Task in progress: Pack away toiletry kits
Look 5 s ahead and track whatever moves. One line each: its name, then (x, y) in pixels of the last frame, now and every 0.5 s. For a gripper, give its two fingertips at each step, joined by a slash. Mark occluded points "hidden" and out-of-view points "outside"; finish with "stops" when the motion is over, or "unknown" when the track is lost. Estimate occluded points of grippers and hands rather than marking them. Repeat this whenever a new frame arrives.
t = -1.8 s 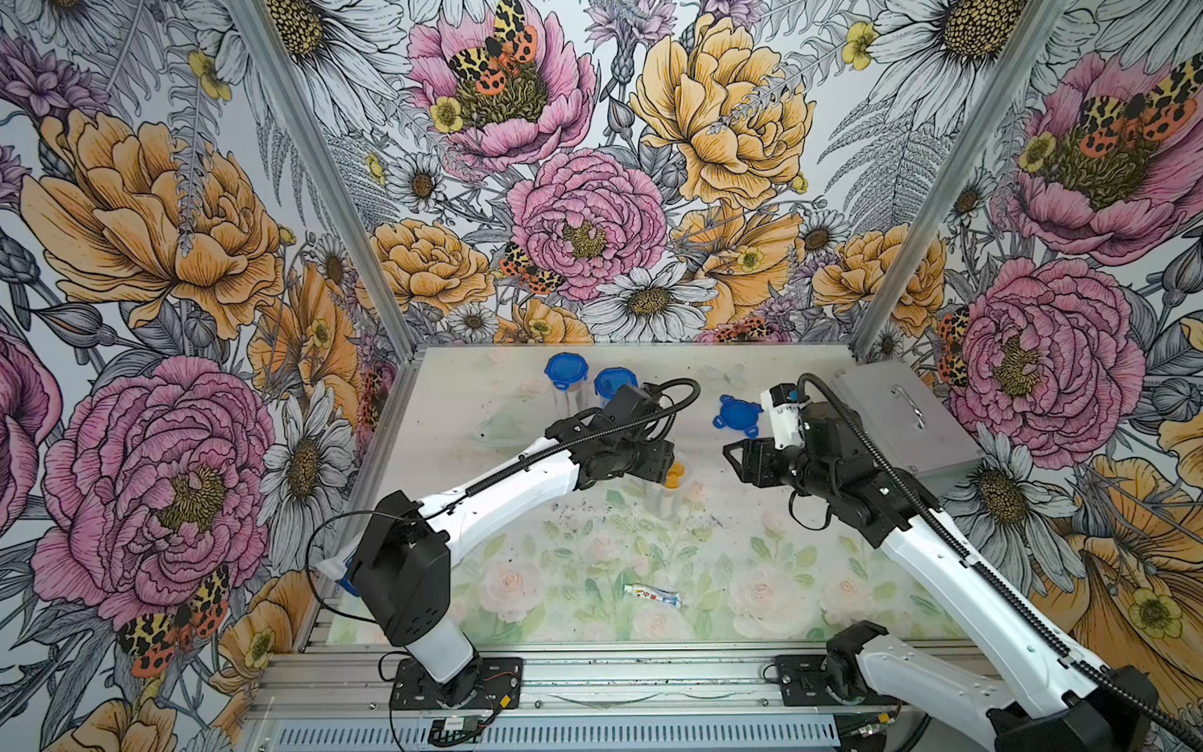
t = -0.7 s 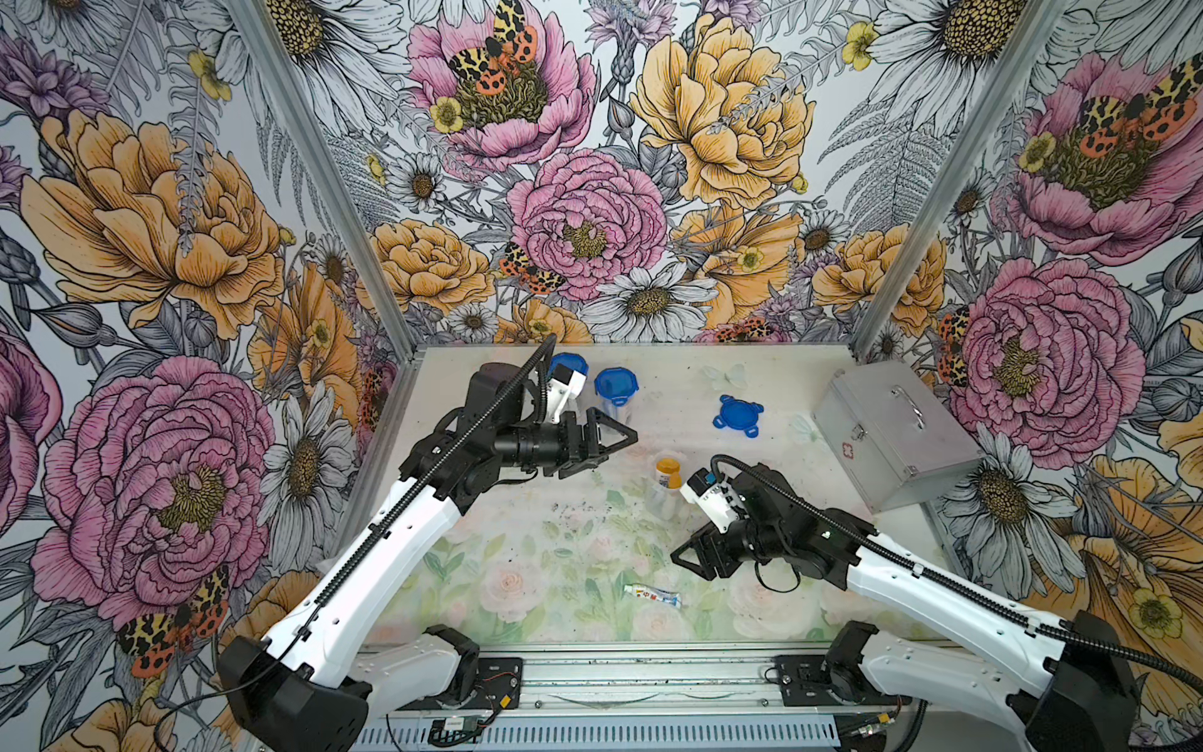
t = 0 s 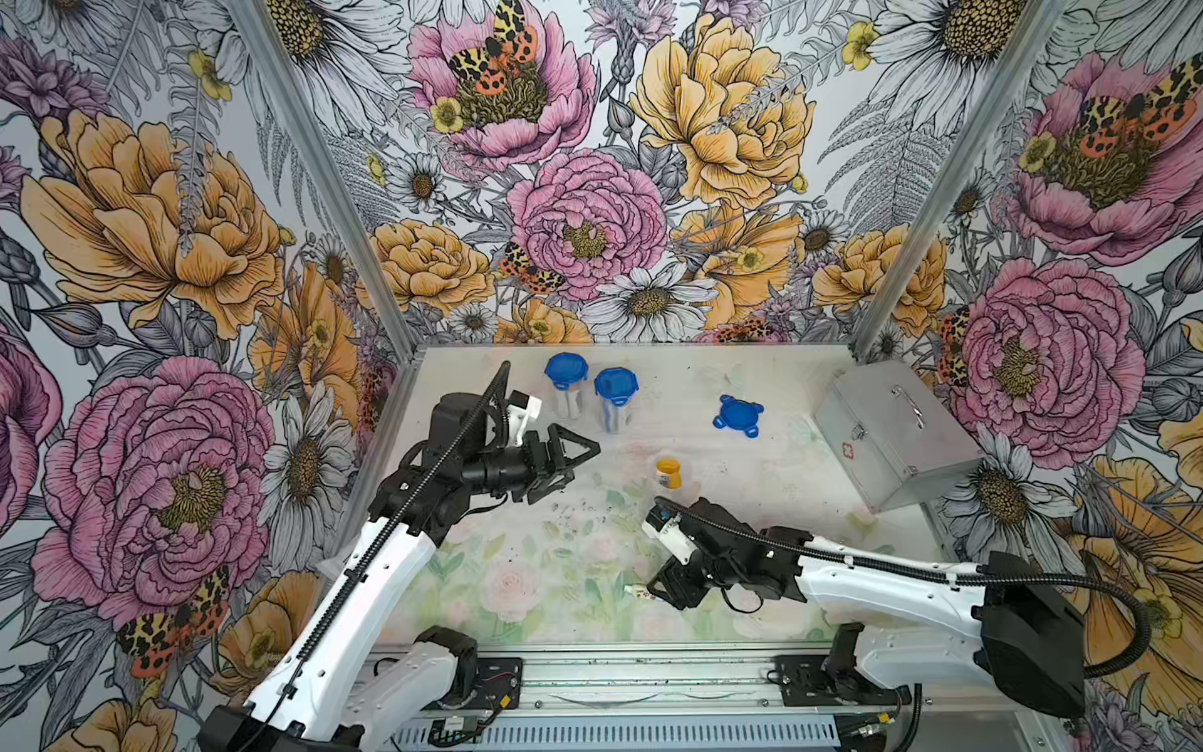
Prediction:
small white toothpaste tube: (652, 594) (652, 591) (652, 587) (652, 579) (651, 549) (650, 519) (650, 514) (648, 504) (654, 474) hidden hidden
robot's left gripper: (574, 473)/(598, 449) (560, 473)/(584, 445) (556, 478)/(582, 449) (550, 502)/(582, 475) (601, 513)/(636, 499) (629, 501)/(652, 493) (641, 499)/(653, 495) (646, 496)/(651, 495) (651, 455)/(655, 454) (669, 428)/(674, 429) (669, 439)/(673, 441)
robot's right gripper: (649, 589)/(667, 568) (653, 607)/(670, 585) (657, 605)/(662, 597) (655, 592)/(656, 590) (654, 545)/(656, 544) (652, 531)/(653, 530) (651, 525)/(652, 523) (650, 521)/(653, 519) (677, 490)/(704, 481) (708, 478)/(740, 479) (720, 481)/(754, 484)

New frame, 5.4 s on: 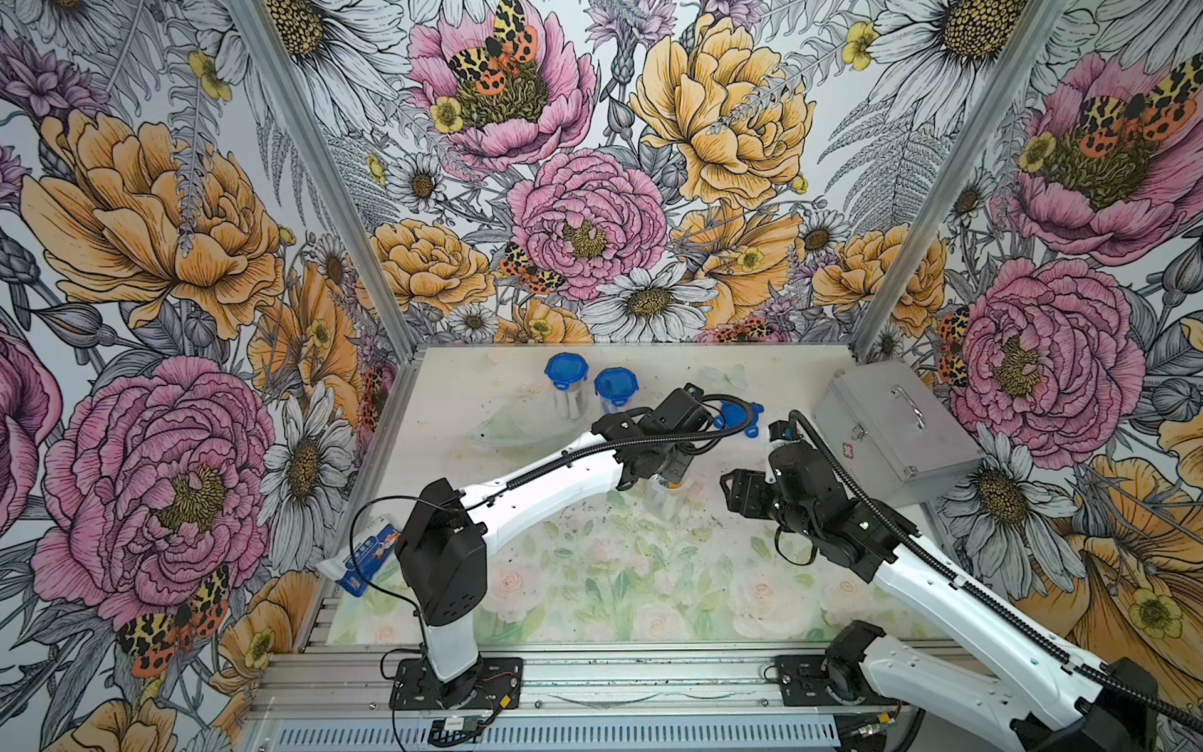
robot's left gripper: (667, 446)/(671, 449) (664, 445)/(685, 458) (618, 433)/(666, 446) (624, 428)/(672, 435) (624, 417)/(671, 417) (623, 419)/(670, 417) (619, 425)/(666, 423) (615, 424)/(662, 421) (613, 429)/(661, 426) (609, 432)/(656, 427) (603, 435)/(650, 429)
robot's right gripper: (723, 479)/(758, 483) (730, 467)/(765, 473) (738, 439)/(776, 451) (731, 405)/(772, 415) (724, 411)/(762, 421) (717, 414)/(757, 421) (710, 416)/(746, 421) (710, 419)/(743, 421) (711, 428)/(744, 428) (719, 430)/(738, 430) (721, 433)/(735, 432)

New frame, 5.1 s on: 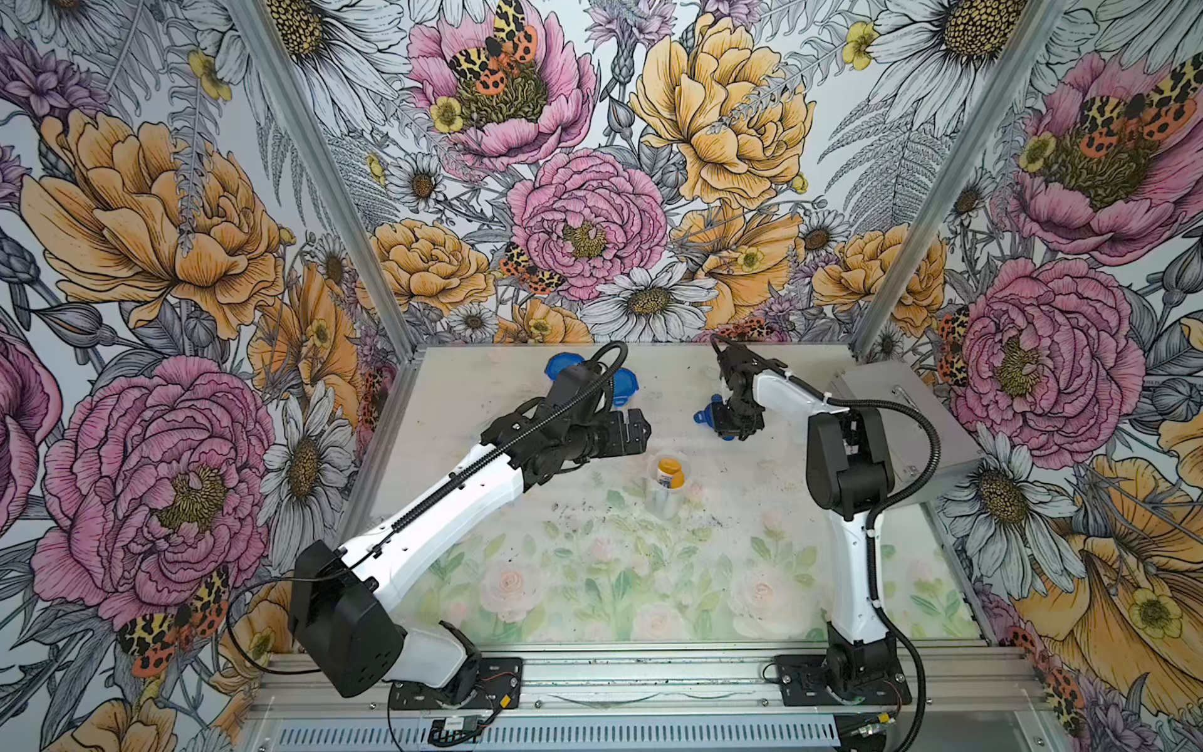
blue clip-on lid: (720, 415) (723, 417) (708, 422) (680, 443) (657, 468) stops
robot's left gripper: (601, 436)/(649, 430) (587, 457)/(633, 447) (583, 468)/(627, 456) (564, 480)/(606, 463) (565, 482)/(606, 465) (579, 482)/(622, 467) (606, 476)/(650, 465) (615, 475)/(659, 467) stops
robot's right gripper: (721, 433)/(734, 433) (724, 437)/(738, 437) (720, 438)/(734, 435) (689, 479)/(702, 471) (672, 492)/(685, 483) (679, 490)/(692, 481) stops

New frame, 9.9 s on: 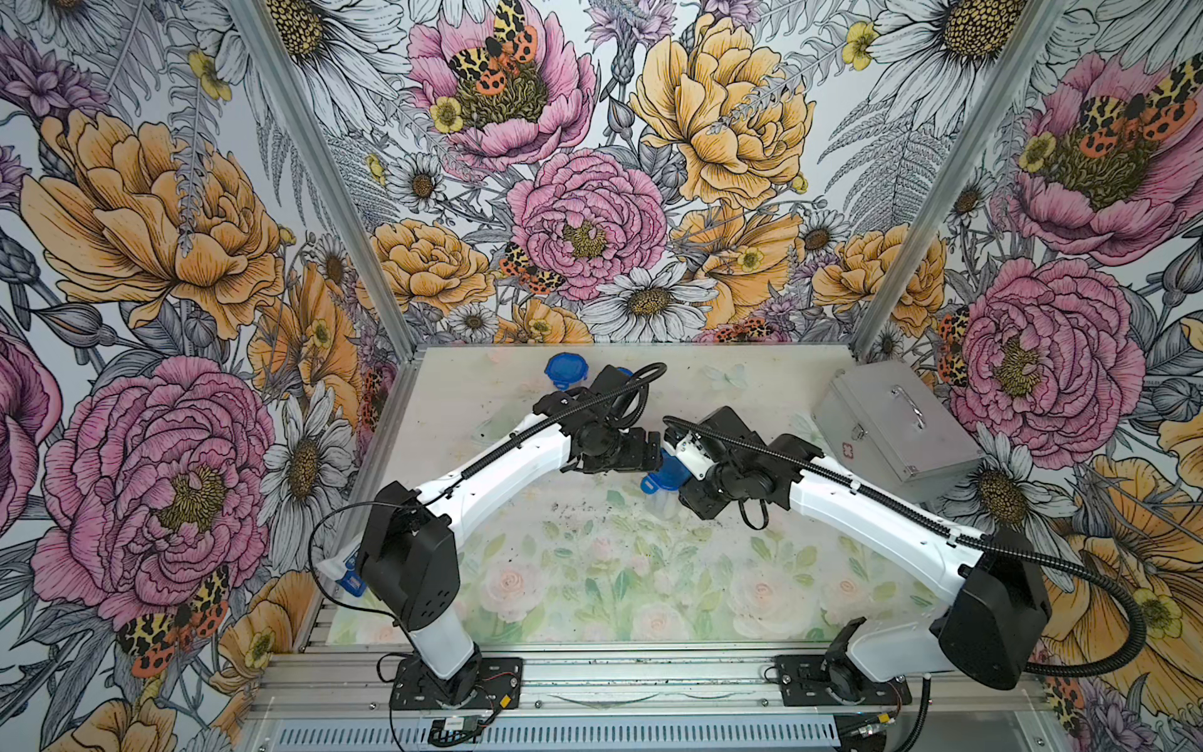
robot's left gripper: (616, 465)/(662, 464) (623, 434)/(665, 441) (640, 436)/(672, 451) (645, 440)/(675, 457) (650, 446)/(676, 462) (650, 454)/(674, 469) stops
robot's right gripper: (681, 500)/(700, 483) (688, 487)/(712, 476) (686, 485)/(702, 488) (681, 487)/(696, 491) (680, 481)/(695, 486) (680, 483)/(694, 488) (682, 485)/(696, 490) (680, 484)/(692, 489) (675, 476)/(687, 482) stops

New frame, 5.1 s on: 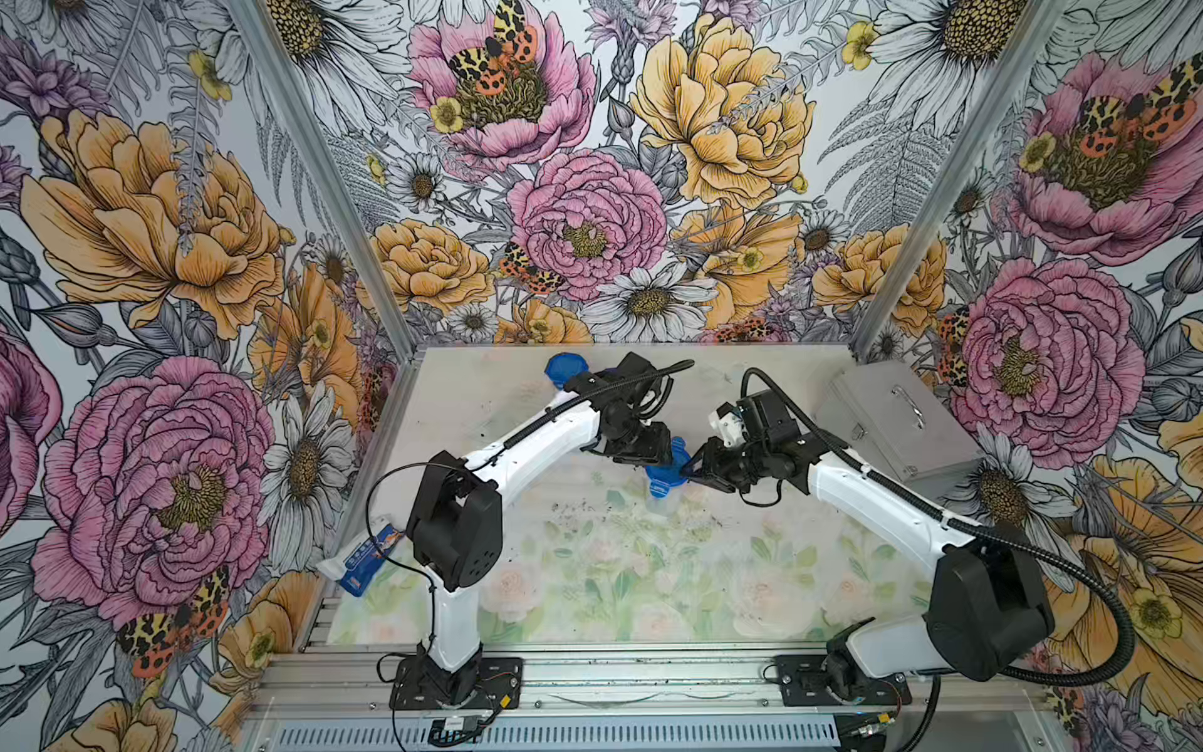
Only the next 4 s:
robot's left gripper: (649, 465)/(673, 466) (646, 473)/(672, 473) (640, 477)/(667, 475) (627, 447)/(644, 445) (628, 448)/(629, 448) (638, 457)/(639, 457) (640, 476)/(641, 476) (636, 485)/(636, 485) (640, 422)/(662, 422)

